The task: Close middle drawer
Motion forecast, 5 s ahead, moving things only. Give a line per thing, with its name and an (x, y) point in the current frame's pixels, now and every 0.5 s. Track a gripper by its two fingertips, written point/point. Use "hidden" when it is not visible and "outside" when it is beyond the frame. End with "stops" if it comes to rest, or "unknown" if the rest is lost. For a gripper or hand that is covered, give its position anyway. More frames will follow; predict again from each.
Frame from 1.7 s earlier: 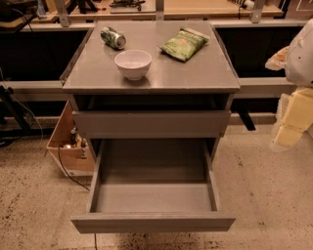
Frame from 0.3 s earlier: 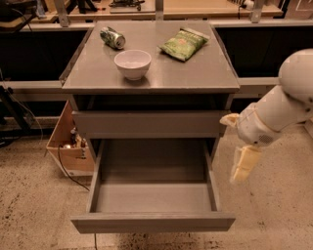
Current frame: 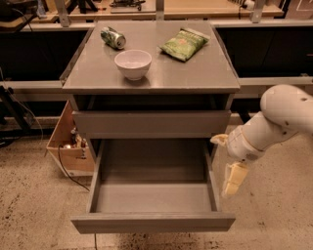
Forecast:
grey drawer: (154, 186) (154, 186) (154, 186) (154, 186) (154, 186) (154, 186) (154, 184) (154, 182) (154, 176) (153, 173) (153, 171)
robot gripper: (211, 140)/(225, 196) (202, 160)/(217, 213) (195, 169)/(210, 220) (190, 175)/(204, 224) (184, 181)/(197, 228) (182, 184)/(194, 231) (179, 188)/(189, 227) (177, 194)/(184, 218) (177, 194)/(179, 206) (175, 189)/(175, 200) (172, 187)/(172, 197)

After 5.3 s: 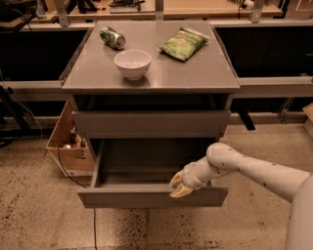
robot gripper: (171, 186)/(171, 196) (162, 175)/(165, 192) (162, 174)/(165, 187) (171, 186)/(172, 190) (181, 195)/(181, 197) (184, 198)/(184, 201) (181, 203)/(182, 206) (182, 201)/(182, 204) (181, 199)/(182, 201) (180, 194)/(180, 196) (177, 190)/(178, 192)

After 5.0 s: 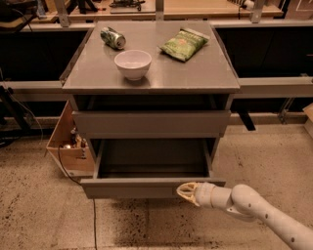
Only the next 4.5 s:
grey drawer: (153, 165) (153, 160) (153, 156) (153, 152) (153, 149) stops
robot gripper: (177, 190)/(178, 192) (173, 182)/(173, 185) (167, 174)/(168, 176) (162, 168)/(163, 170) (157, 162)/(157, 165) (154, 159)/(155, 161) (156, 161)/(156, 164) (167, 172)/(167, 174) (181, 181)/(181, 183) (196, 179)/(196, 182)

